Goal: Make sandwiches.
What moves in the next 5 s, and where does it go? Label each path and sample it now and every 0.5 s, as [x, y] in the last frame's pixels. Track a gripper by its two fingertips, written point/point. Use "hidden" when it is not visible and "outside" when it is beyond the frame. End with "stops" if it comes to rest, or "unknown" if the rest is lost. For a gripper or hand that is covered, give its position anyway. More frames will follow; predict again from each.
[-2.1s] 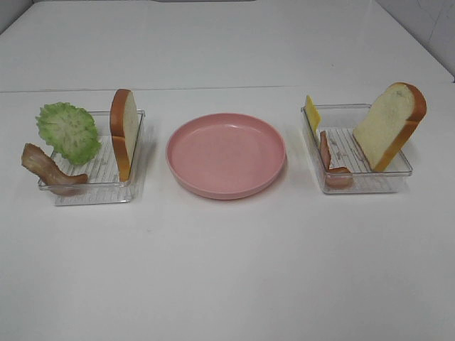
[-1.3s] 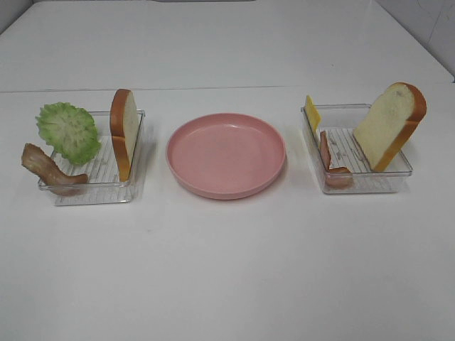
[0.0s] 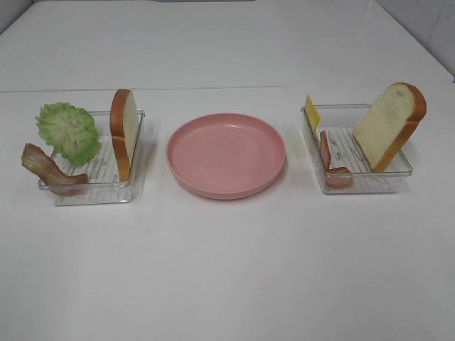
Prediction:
bread slice: [124, 134] [124, 134] [124, 134] [124, 134] [124, 134] [124, 134] [124, 134] [121, 136] [127, 108] [159, 64] [200, 57]
left gripper: outside outside outside outside [79, 98]/[143, 100] [96, 117]/[147, 119] [104, 120]/[136, 123] [107, 117]/[128, 123] [109, 84]/[129, 91] [136, 45]/[156, 47] [175, 43]/[193, 40]

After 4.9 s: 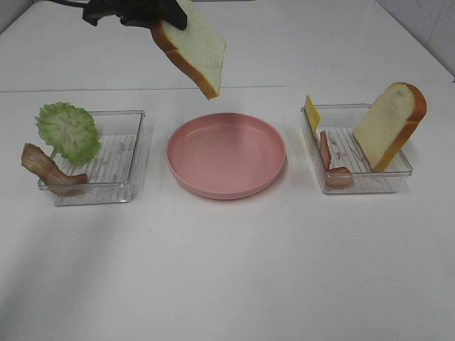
bread slice: [191, 47] [225, 84] [236, 112] [237, 134] [236, 144] [233, 147] [225, 157] stops
left gripper: [165, 31]/[184, 28] [202, 75]/[218, 71] [212, 104]/[228, 100] [213, 124]/[230, 121] [208, 133]/[241, 118] [198, 135]/[237, 120] [175, 121]/[214, 114] [113, 65]/[161, 68] [40, 63]/[92, 65] [0, 89]/[47, 90] [15, 111]/[62, 111]

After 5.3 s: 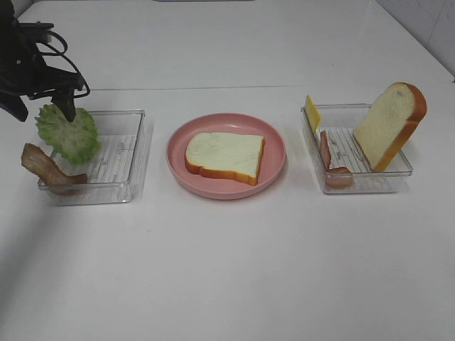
green lettuce leaf: [68, 132] [69, 132] [69, 133] [91, 107] [127, 65] [181, 73] [242, 98] [246, 121] [228, 141] [222, 150] [222, 151]
left gripper: [23, 121]/[71, 121] [35, 120]/[67, 121] [47, 120]/[62, 121] [76, 94]/[84, 94] [117, 51]/[124, 48] [174, 59]/[181, 55] [238, 84]/[244, 81] [238, 107]/[244, 105] [215, 130]/[222, 129] [191, 138]/[224, 131] [150, 87]/[197, 87]

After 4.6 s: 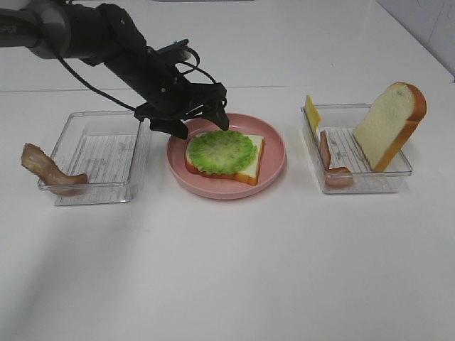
brown bacon strip: [51, 171] [51, 171] [51, 171] [51, 171] [51, 171] [51, 171] [51, 171] [52, 171] [53, 170] [54, 169] [100, 131]
left gripper: [186, 139]/[227, 130] [141, 74]/[189, 76] [81, 40]/[132, 53] [36, 34]/[91, 52] [8, 54]/[51, 63] [0, 120]/[13, 121] [5, 157]/[47, 156] [14, 162]/[56, 163] [24, 160]/[51, 161] [34, 157]/[46, 160] [86, 120]/[93, 121]

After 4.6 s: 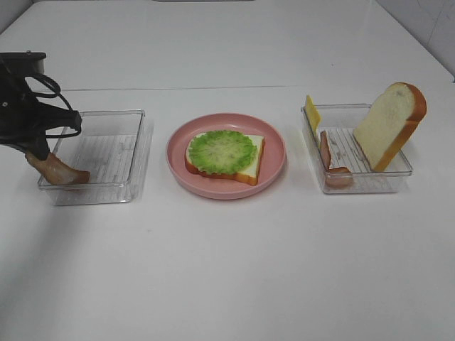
brown bacon strip: [55, 168] [111, 122] [167, 75] [233, 101] [253, 130] [229, 139] [224, 146] [220, 152] stops
left gripper: [36, 157]/[45, 160] [98, 111]/[105, 112] [159, 65]/[166, 63] [231, 92]/[237, 89] [252, 124]/[258, 121] [216, 131]/[223, 129] [181, 115]/[205, 108] [138, 95]/[182, 83] [18, 40]/[75, 33] outside outside

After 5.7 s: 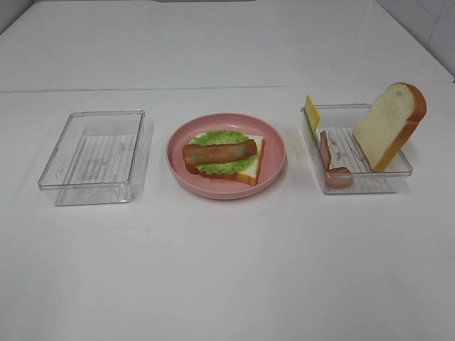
pinkish bacon strip: [332, 163] [332, 163] [332, 163] [332, 163] [332, 163] [332, 163] [331, 155] [329, 140] [302, 115] [239, 80] [195, 103]
right gripper: outside outside [390, 60]/[445, 69] [363, 80]/[414, 84] [324, 118]/[369, 119] [310, 143]/[345, 141] [314, 141]/[338, 140] [323, 126]/[335, 127] [303, 98]/[309, 100] [243, 54]/[248, 59] [196, 78]/[200, 83]

